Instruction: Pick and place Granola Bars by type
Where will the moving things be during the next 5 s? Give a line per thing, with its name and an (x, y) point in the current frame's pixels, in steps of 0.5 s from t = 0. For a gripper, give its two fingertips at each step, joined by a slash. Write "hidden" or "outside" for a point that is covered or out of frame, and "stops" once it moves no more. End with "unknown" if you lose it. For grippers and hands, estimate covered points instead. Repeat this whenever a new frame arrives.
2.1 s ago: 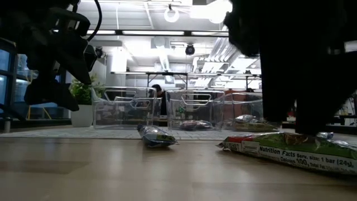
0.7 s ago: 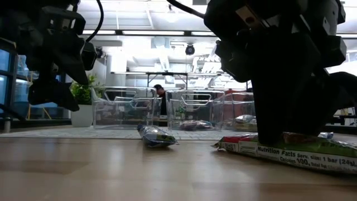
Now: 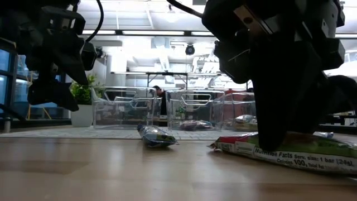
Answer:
green and red granola bar: (291, 151) (198, 71) (197, 76) (195, 81) (194, 85) (184, 119) stops
robot's right gripper: (268, 175)/(281, 180) (175, 71)/(183, 82) (159, 28)/(163, 33) (190, 64)/(193, 66) (189, 80)/(192, 83) (181, 69)/(188, 76) outside/(196, 5) (354, 10)/(322, 27) outside outside outside

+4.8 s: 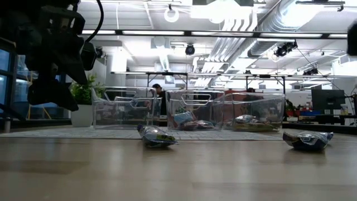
blue granola bar: hidden hidden hidden (208, 23) (151, 8) (133, 47) (129, 94) (125, 118) (124, 123) stops
robot's left gripper: (76, 109)/(84, 85) (74, 109)/(83, 85) (74, 109)/(83, 85) (75, 109)/(84, 85) (76, 109)/(85, 85) (74, 109)/(82, 84) (72, 109)/(80, 84) (71, 110)/(79, 84) (73, 109)/(81, 85) (69, 109)/(73, 83) (64, 108)/(62, 80)
robot's right gripper: outside outside outside (269, 56)/(264, 59) outside (118, 57)/(120, 59) (130, 83)/(134, 85) (129, 47)/(133, 54) (182, 13)/(185, 24) (159, 52)/(178, 59) (147, 78)/(176, 84)

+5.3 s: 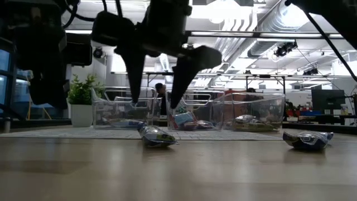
blue and yellow granola bar: (157, 137) (157, 137) (156, 137) (155, 133) (139, 106) (139, 49) (151, 52) (147, 65) (138, 77) (129, 88) (120, 119)
robot's left gripper: (63, 108)/(60, 81) (57, 114)/(53, 89) (39, 122)/(29, 99) (40, 122)/(30, 100) (43, 122)/(34, 101) (55, 112)/(48, 86) (86, 76)/(82, 39) (96, 57)/(94, 15) (97, 32)/outside (91, 30)/outside (90, 32)/outside
robot's right gripper: (138, 100)/(172, 105) (127, 133)/(166, 136) (131, 142)/(164, 143) (142, 143)/(161, 144) (120, 101)/(132, 105) (132, 38)/(138, 42) (148, 53)/(151, 56) (146, 72)/(147, 73) (136, 82)/(136, 83) (131, 80)/(132, 80) (136, 74)/(139, 76)

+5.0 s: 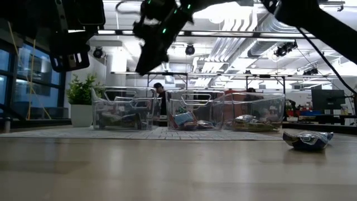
blue and silver granola bar: (308, 140) (308, 140) (308, 140) (308, 140) (308, 140) (308, 140) (308, 140) (308, 140) (309, 138) (300, 129) (254, 102)
robot's left gripper: (90, 32)/outside (75, 54)/(62, 5) (67, 84)/(58, 45) (65, 86)/(57, 47) (63, 89)/(55, 52) (58, 94)/(48, 58) (51, 96)/(37, 60) (48, 96)/(34, 59) (53, 97)/(42, 62) (57, 98)/(48, 64) (59, 98)/(51, 65)
robot's right gripper: (136, 74)/(139, 76) (200, 36)/(199, 44) (256, 84)/(266, 83) (306, 119)/(331, 113) (291, 121)/(316, 116) (267, 120)/(288, 117) (285, 96)/(275, 94) (327, 116)/(298, 117) (341, 140)/(310, 138) (331, 151)/(306, 146) (253, 103)/(252, 103)

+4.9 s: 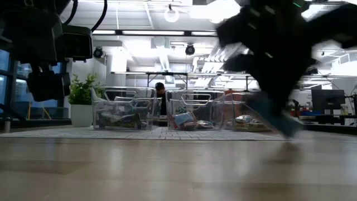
blue and silver granola bar: (273, 116) (178, 48) (136, 47) (129, 87) (124, 110) (123, 119) stops
robot's left gripper: (58, 98)/(50, 64) (62, 98)/(56, 65) (72, 92)/(69, 57) (67, 91)/(65, 55) (66, 92)/(64, 56) (62, 98)/(57, 65) (95, 49)/(89, 21) (80, 45)/(73, 21) (88, 53)/(79, 32) (95, 51)/(88, 29) (87, 79)/(84, 61)
robot's right gripper: (283, 121)/(280, 121) (150, 27)/(151, 27) (127, 48)/(128, 49) (128, 75)/(129, 75) (129, 74)/(133, 75) (162, 46)/(164, 49) outside outside outside (279, 10)/(279, 11) (279, 26)/(279, 26)

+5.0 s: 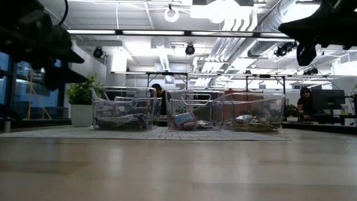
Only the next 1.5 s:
robot's left gripper: (87, 79)/(84, 61) (86, 81)/(84, 63) (89, 79)/(82, 67) (91, 67)/(78, 56)
robot's right gripper: (279, 26)/(279, 26) (280, 31)/(280, 31) (286, 54)/(286, 54) (282, 57)/(282, 57)

